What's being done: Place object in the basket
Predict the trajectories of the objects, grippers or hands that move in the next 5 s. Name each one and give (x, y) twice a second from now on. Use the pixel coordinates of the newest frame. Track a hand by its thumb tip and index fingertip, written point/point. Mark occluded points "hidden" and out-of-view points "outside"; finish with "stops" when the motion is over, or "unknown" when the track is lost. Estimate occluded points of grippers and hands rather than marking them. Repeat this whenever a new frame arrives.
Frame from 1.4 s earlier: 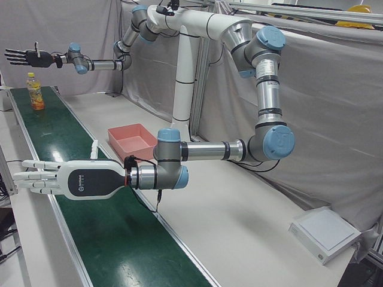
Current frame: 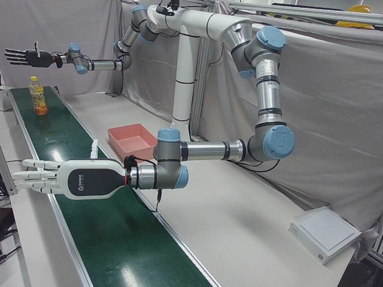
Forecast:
yellow-capped drink bottle: (38, 97) (39, 99) (40, 101) (41, 103) (43, 105) (44, 107) (45, 109) (47, 111) (48, 113) (49, 115) (51, 118)
right white robot hand: (96, 141)/(23, 163) (96, 141)/(23, 163) (96, 141)/(23, 164) (95, 140)/(23, 162) (93, 139)/(23, 159) (90, 137)/(24, 156) (88, 135)/(25, 153) (88, 132)/(28, 148) (87, 129)/(32, 143) (87, 130)/(28, 146) (87, 132)/(25, 150)

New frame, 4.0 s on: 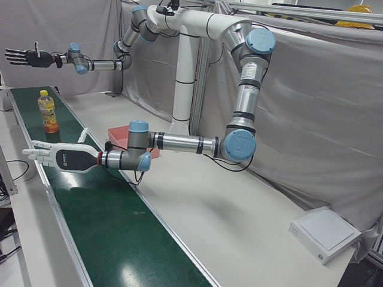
yellow-capped drink bottle: (48, 113) (50, 115) (51, 118) (52, 121) (54, 124) (56, 127) (58, 130) (59, 132) (61, 136) (62, 138) (62, 139)
right white robot hand: (87, 129)/(32, 142) (87, 131)/(28, 146) (87, 132)/(25, 150) (87, 132)/(23, 149) (86, 131)/(23, 146) (85, 130)/(23, 143) (84, 127)/(22, 139) (82, 125)/(21, 136) (82, 125)/(22, 135) (82, 125)/(28, 134) (79, 124)/(37, 132)

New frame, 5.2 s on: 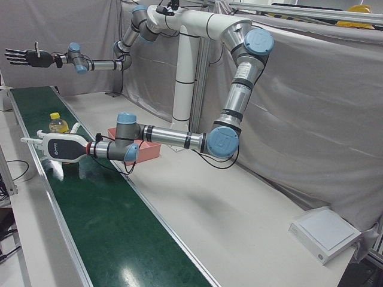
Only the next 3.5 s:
yellow-capped drink bottle: (62, 139) (65, 132) (67, 122) (87, 114) (107, 107) (120, 112) (130, 123) (138, 132)
right white robot hand: (78, 124)/(39, 132) (68, 121)/(47, 124) (72, 111)/(52, 114) (91, 106)/(75, 108) (111, 101)/(98, 102) (124, 104)/(107, 105) (136, 111)/(110, 111) (145, 116)/(113, 115)

